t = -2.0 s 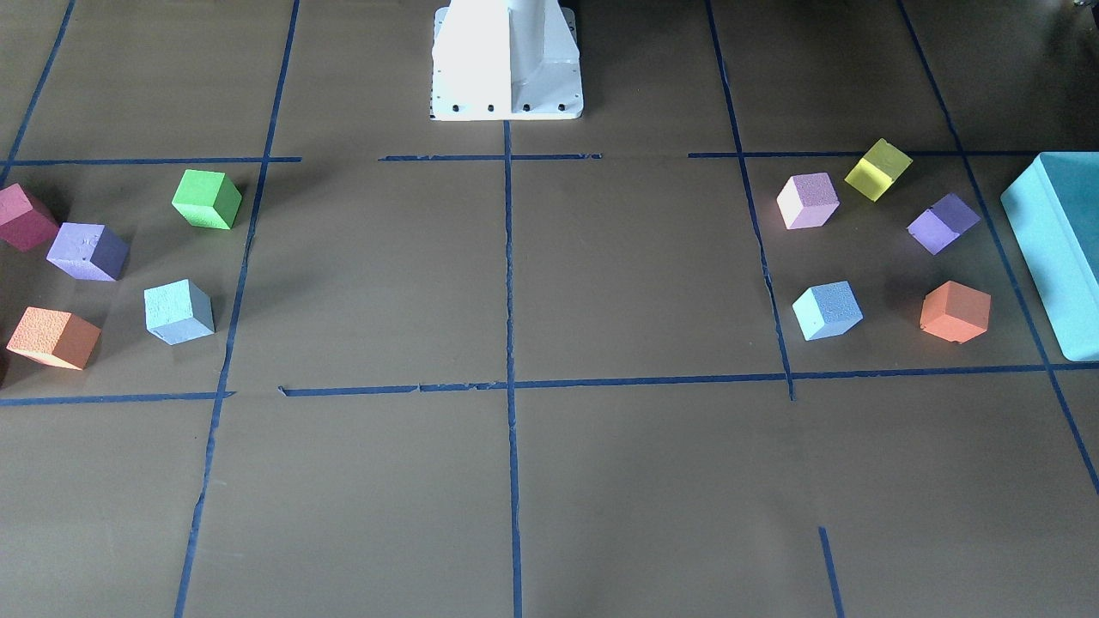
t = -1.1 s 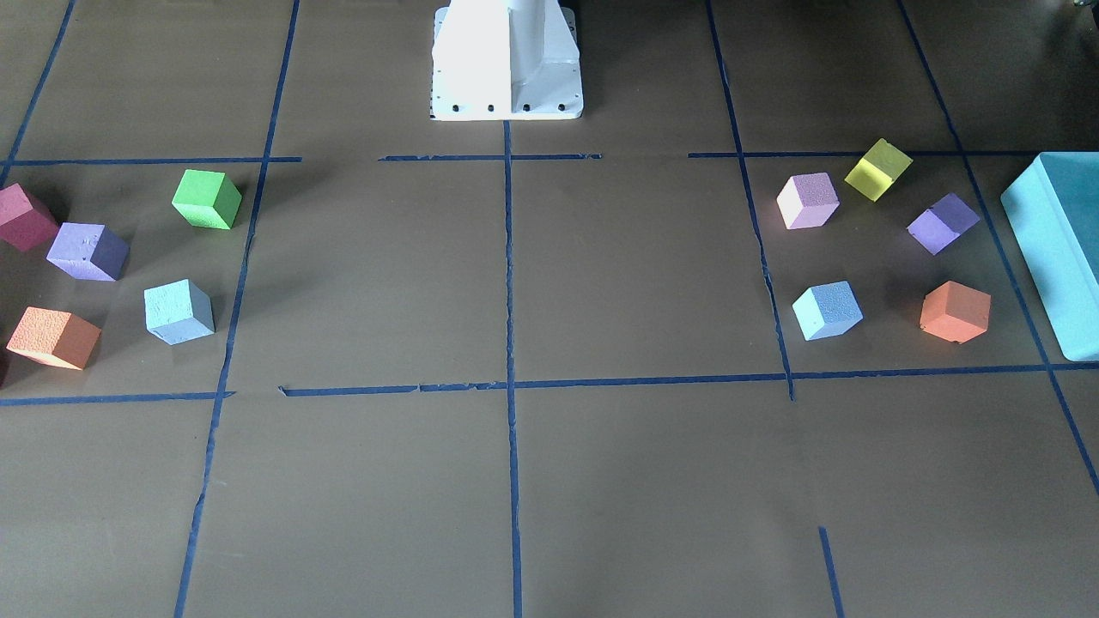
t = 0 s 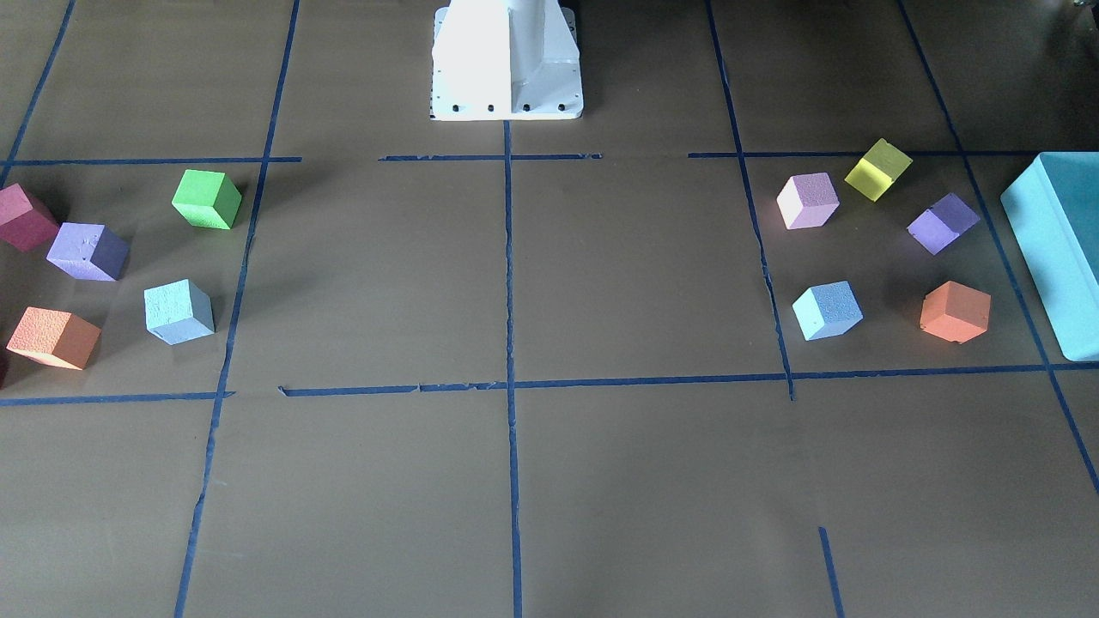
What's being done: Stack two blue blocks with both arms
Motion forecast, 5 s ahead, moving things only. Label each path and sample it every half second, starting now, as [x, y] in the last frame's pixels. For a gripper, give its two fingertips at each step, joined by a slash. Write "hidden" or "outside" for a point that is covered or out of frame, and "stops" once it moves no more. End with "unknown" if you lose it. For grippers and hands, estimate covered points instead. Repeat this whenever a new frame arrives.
light blue block: [179, 312] [179, 312] [179, 312] [179, 312] [179, 312] [179, 312] [185, 312] [235, 306] [285, 301] [376, 294] [493, 285]
robot's right gripper: outside outside outside [59, 275]/outside [147, 299]/[77, 311] [195, 299]/[129, 313] [206, 301]/[143, 314] [200, 303]/[161, 312] [260, 296]/[221, 304] [430, 284]/[392, 286] [514, 277]/[480, 277]

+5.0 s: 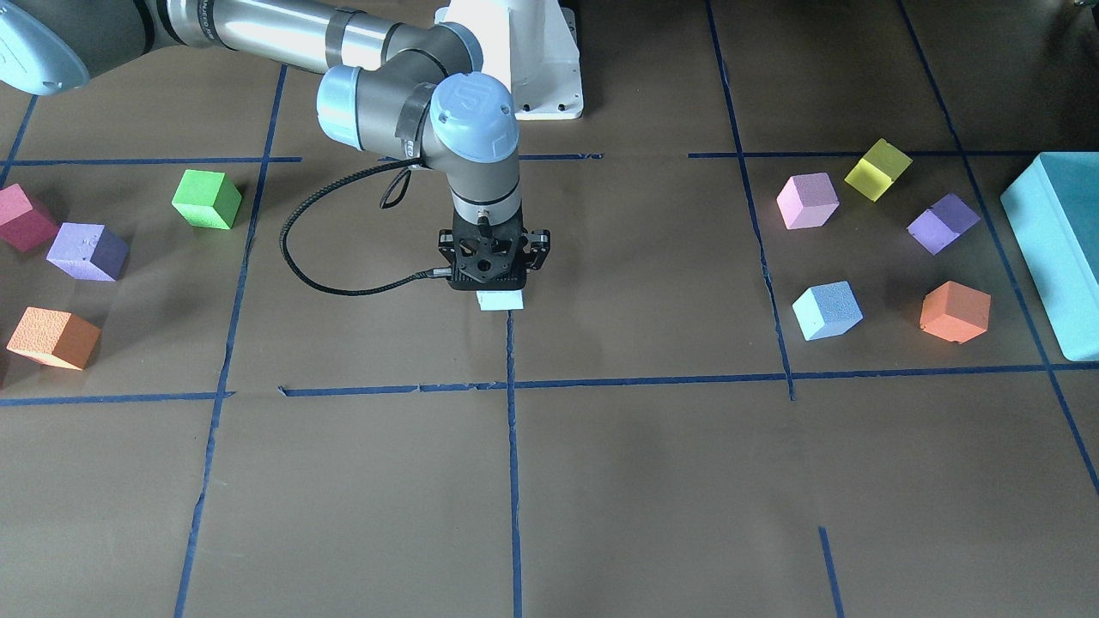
light blue block: [828, 311] [828, 311] [828, 311] [828, 311] [828, 311] [828, 311] [828, 311] [827, 311] [824, 311] [798, 300] [759, 284]
robot's left gripper: outside outside outside outside [1071, 256]/[1007, 254] [942, 268]/[880, 266] [877, 291]/[818, 294] [856, 296]/[800, 300] [838, 301]/[797, 304] [828, 292]/[796, 293] [787, 270]/[750, 271]
robot's right gripper: [515, 278]/[481, 278] [525, 290]/[491, 289] [547, 289]/[489, 288] [535, 291]/[471, 289] [422, 278]/[348, 278] [208, 301]/[121, 312] [85, 302]/outside [73, 301]/outside [67, 302]/outside [68, 292]/outside [32, 289]/outside

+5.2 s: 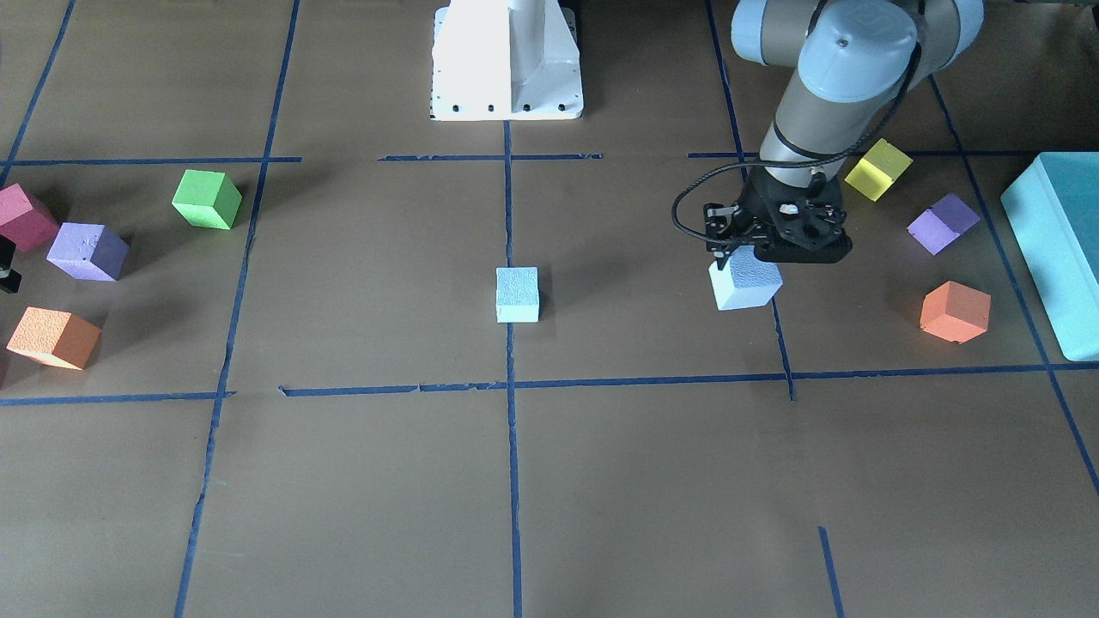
light blue block: [745, 278] [672, 276] [599, 275] [526, 273] stops
robot's left gripper: [760, 266]/[722, 266] [653, 246]/[615, 240] [575, 255]/[538, 250] [538, 265]/[502, 261] [536, 264]/[500, 261] [535, 262]/[500, 259] [536, 262]/[499, 259] [546, 262]/[483, 256] [551, 255]/[485, 250] [643, 222]/[572, 217] [860, 240]/[783, 230]
robot's right gripper: [14, 285]/outside outside outside outside outside outside outside outside outside outside outside

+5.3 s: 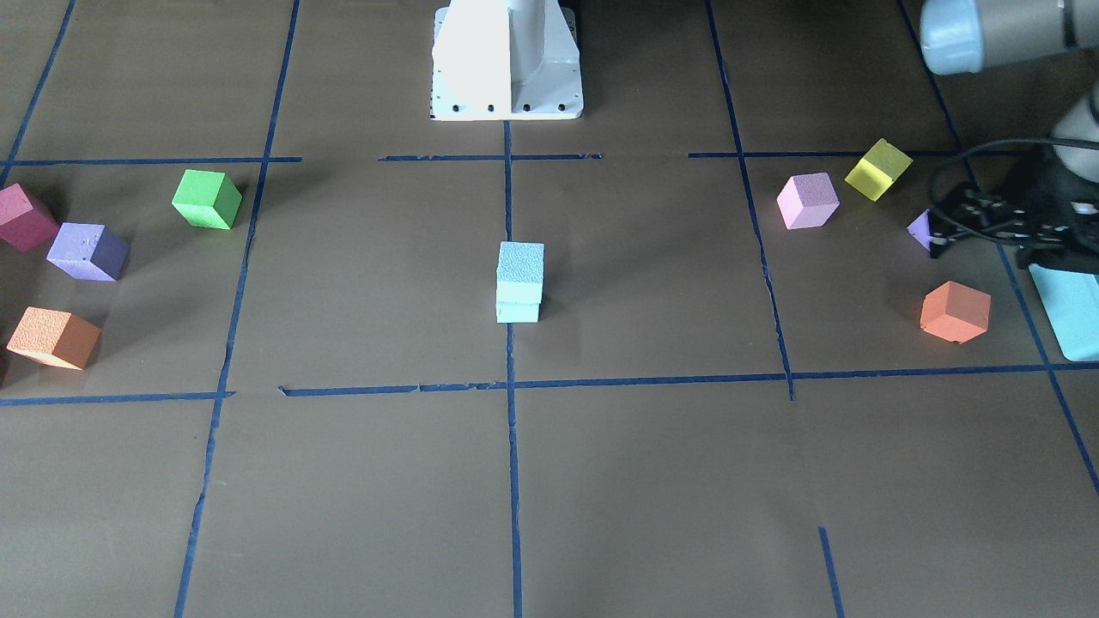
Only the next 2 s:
robot's left gripper: [1011, 263]/[931, 253] outside outside outside outside

